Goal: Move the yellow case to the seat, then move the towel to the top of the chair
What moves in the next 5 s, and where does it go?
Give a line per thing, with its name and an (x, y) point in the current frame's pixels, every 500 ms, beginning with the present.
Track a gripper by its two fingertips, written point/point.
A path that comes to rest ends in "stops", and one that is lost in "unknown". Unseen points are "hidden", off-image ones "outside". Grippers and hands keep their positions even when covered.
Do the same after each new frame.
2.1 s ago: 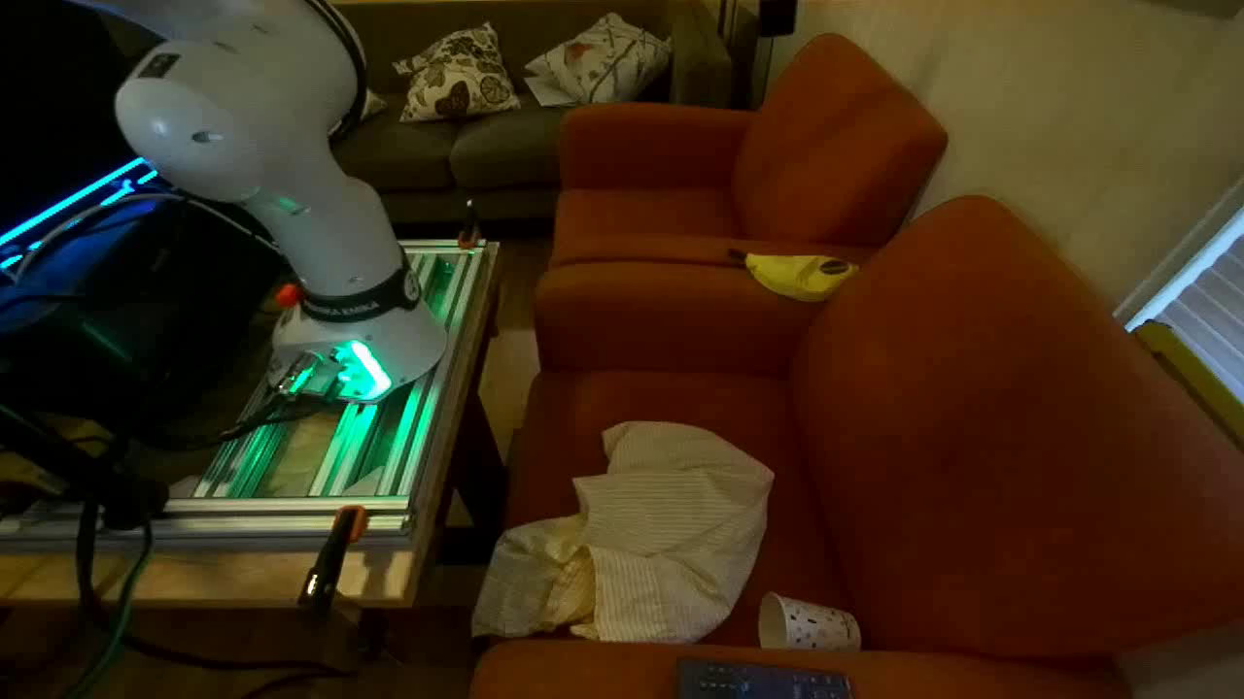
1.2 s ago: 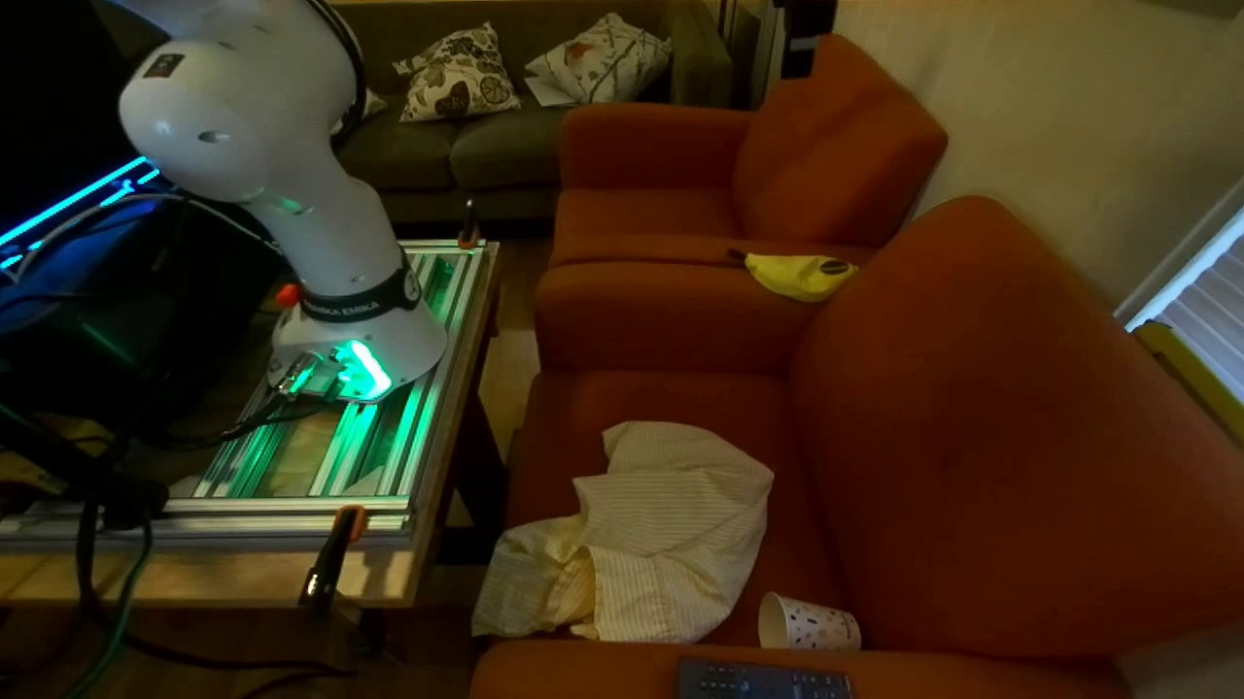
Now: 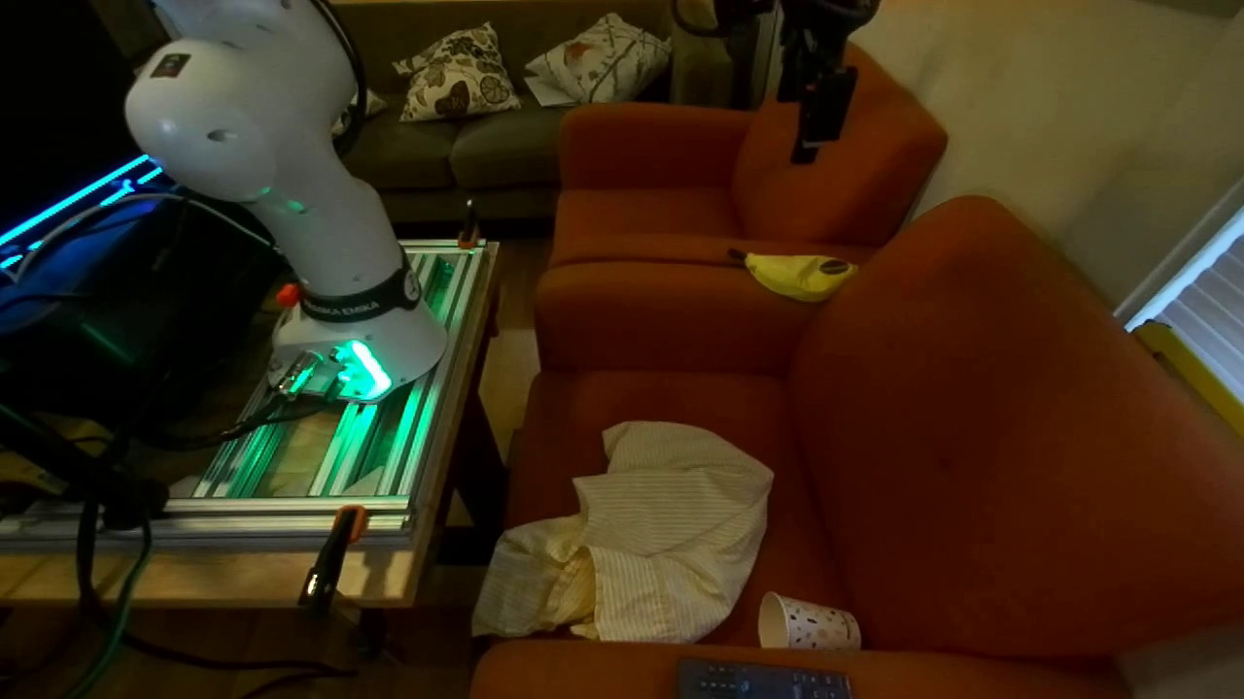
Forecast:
gripper: (804, 162)/(790, 106) (820, 208)/(806, 156) (793, 224)/(774, 177) (794, 229)/(775, 182) (794, 251)/(787, 209) (791, 264)/(790, 224) (797, 278)/(797, 239) (803, 284)/(801, 250) (806, 278)/(805, 265) (798, 278)/(798, 270) (791, 282)/(791, 275)

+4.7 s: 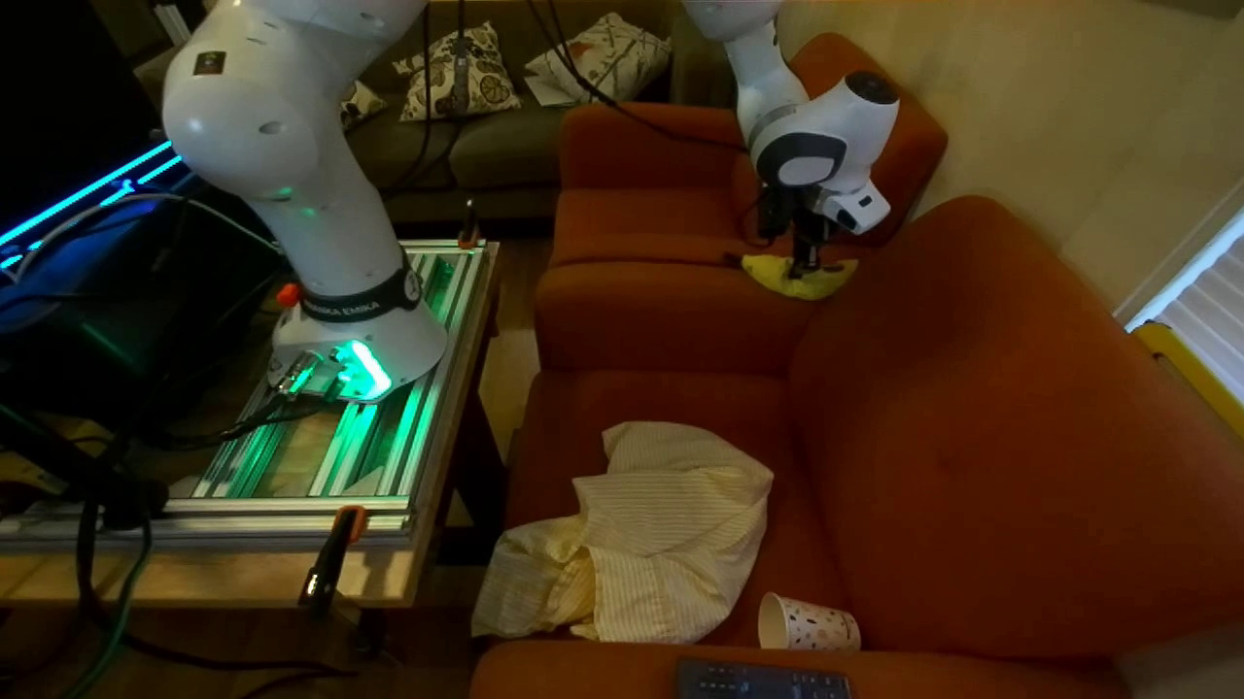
yellow banana-shaped case: (795, 276) (788, 279) (773, 299) (758, 321) (759, 353) (759, 386) (760, 410) stops
gripper: (795, 278)/(794, 270) (788, 286)/(788, 279) (769, 299)/(770, 292) (764, 320)/(767, 313) (786, 345)/(791, 338) (788, 352)/(795, 344) (790, 350)/(814, 323) (764, 359)/(796, 326) (739, 413)/(775, 382) (727, 432)/(763, 400) (723, 438)/(758, 408)

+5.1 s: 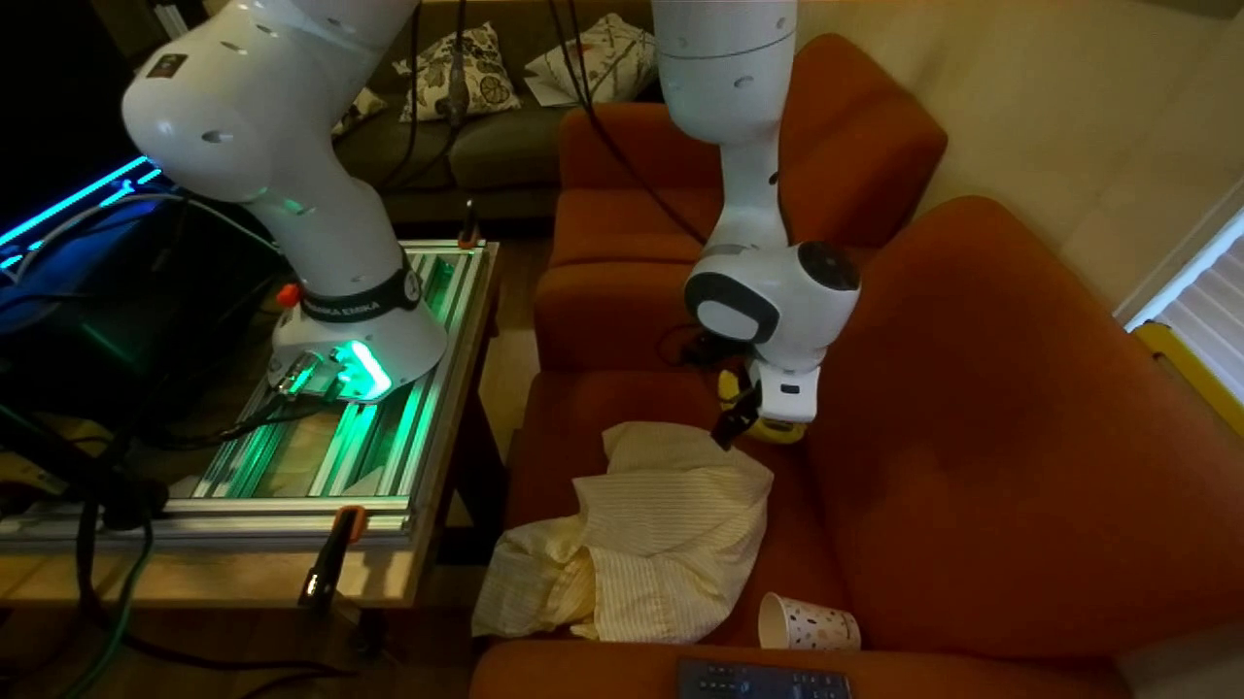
pale yellow striped towel: (640, 540) (640, 540) (640, 540) (640, 540) (641, 538) (646, 532) (669, 505) (695, 465) (715, 428) (730, 403) (740, 384)
gripper: (724, 446)/(760, 416) (732, 479)/(764, 447) (733, 493)/(755, 468) (728, 472)/(732, 462) (722, 457)/(722, 456) (729, 437)/(729, 436) (742, 395)/(742, 393) (756, 346)/(756, 344) (770, 299)/(770, 298) (783, 265)/(783, 264) (789, 228)/(789, 227)

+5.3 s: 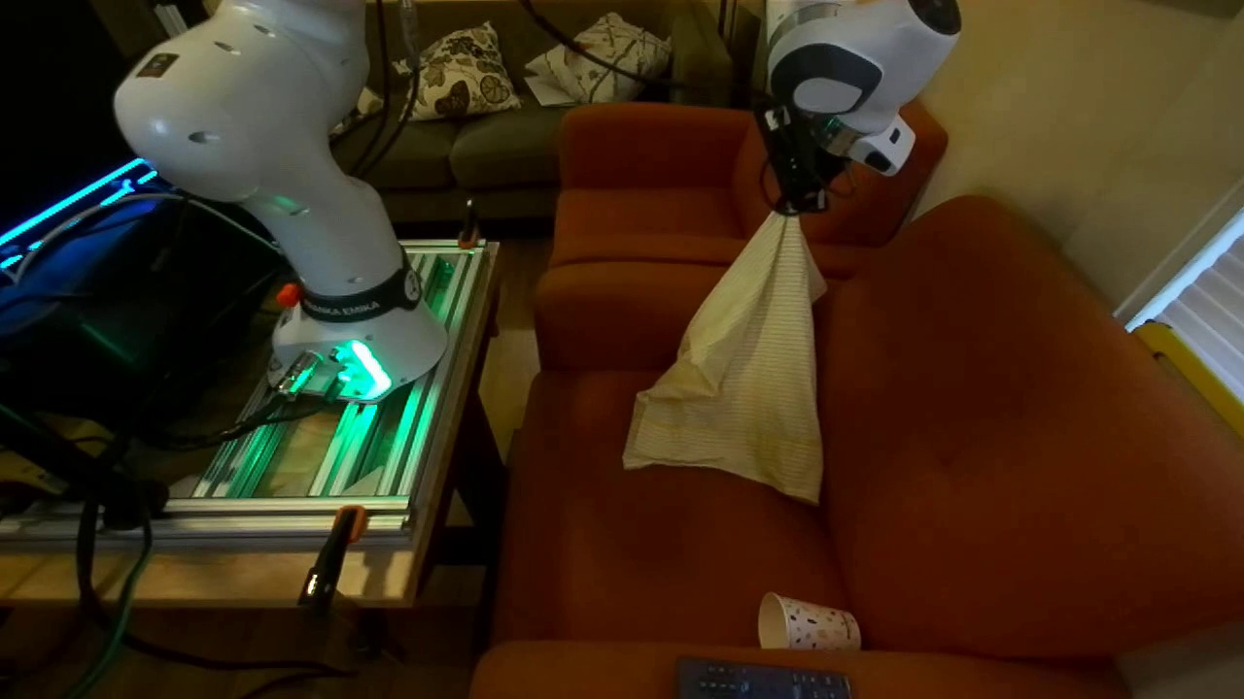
pale yellow striped towel: (744, 375) (747, 348) (749, 321) (748, 308) stops
gripper: (783, 211)/(782, 210) (777, 177)/(776, 176) (777, 149)/(777, 148) (769, 132)/(768, 131) (757, 141)/(756, 140) (753, 154)/(753, 153) (763, 175)/(755, 163) (788, 201)/(767, 169) (820, 222)/(804, 182) (840, 228)/(829, 187) (831, 258)/(818, 217)

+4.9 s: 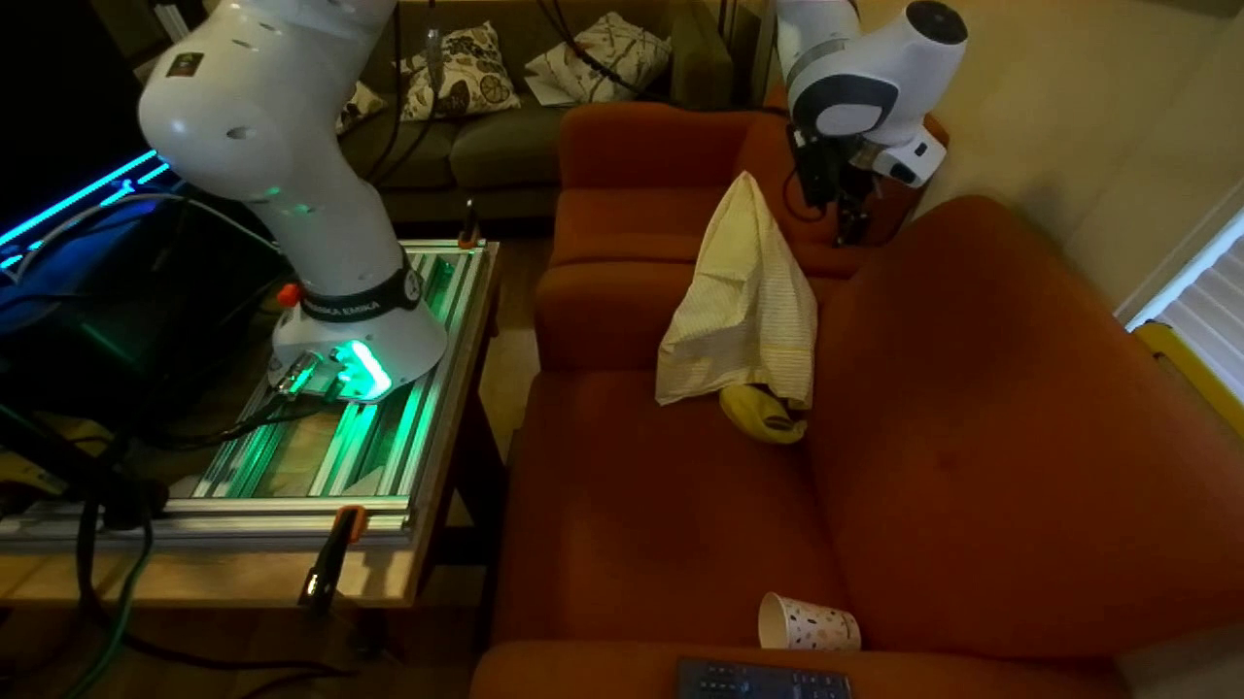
pale yellow striped towel: (741, 309) (741, 309) (741, 309) (741, 309) (740, 307) (738, 304) (735, 302) (752, 292) (804, 279) (857, 257) (911, 235)
gripper: (835, 247)/(822, 205) (811, 290)/(801, 249) (788, 310)/(780, 269) (778, 314)/(772, 273) (774, 309)/(771, 279) (773, 301)/(772, 291) (765, 292)/(765, 287) (784, 276)/(783, 271) (830, 240)/(828, 235) (885, 203)/(883, 198) (954, 174)/(950, 169)

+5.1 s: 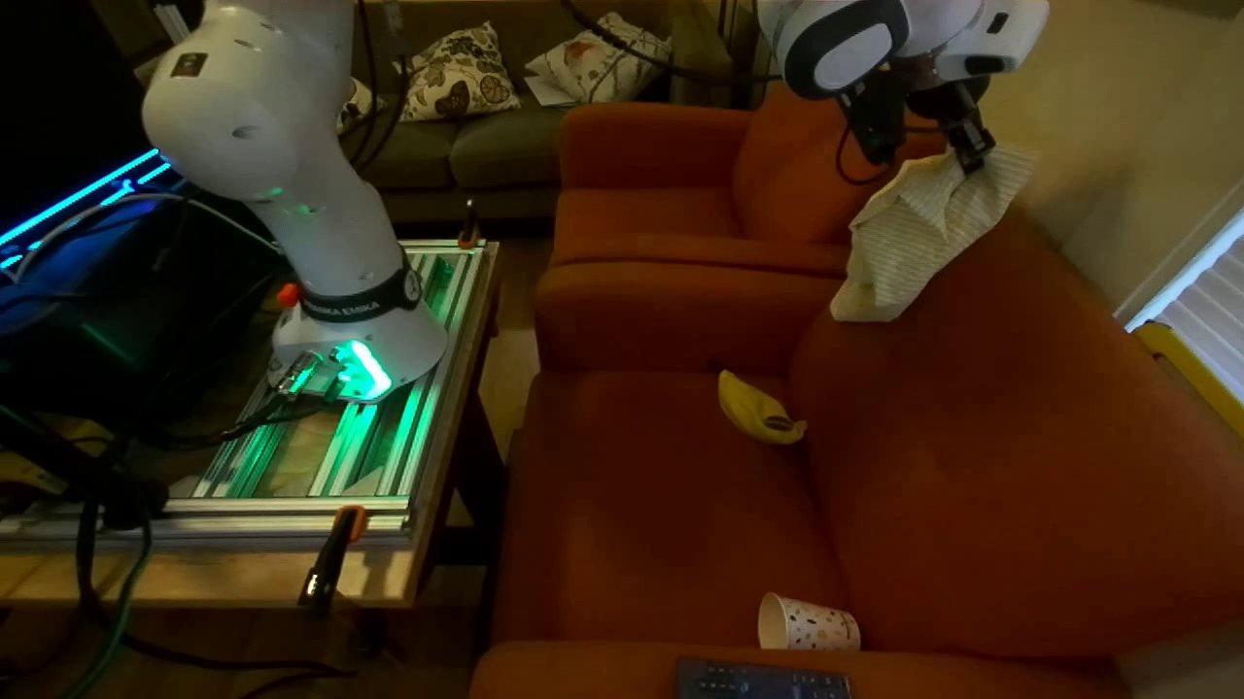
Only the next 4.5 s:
pale yellow striped towel: (925, 229) (951, 225) (962, 234) stops
gripper: (974, 166)/(971, 161) (1016, 170)/(1012, 164) (1041, 199)/(1038, 193) (1054, 228)/(1051, 222) (1065, 234)/(1057, 219) (1065, 233)/(1044, 193) (1059, 218)/(1031, 174) (1075, 191)/(1042, 151) (1042, 199)/(1018, 157) (989, 223)/(978, 178)

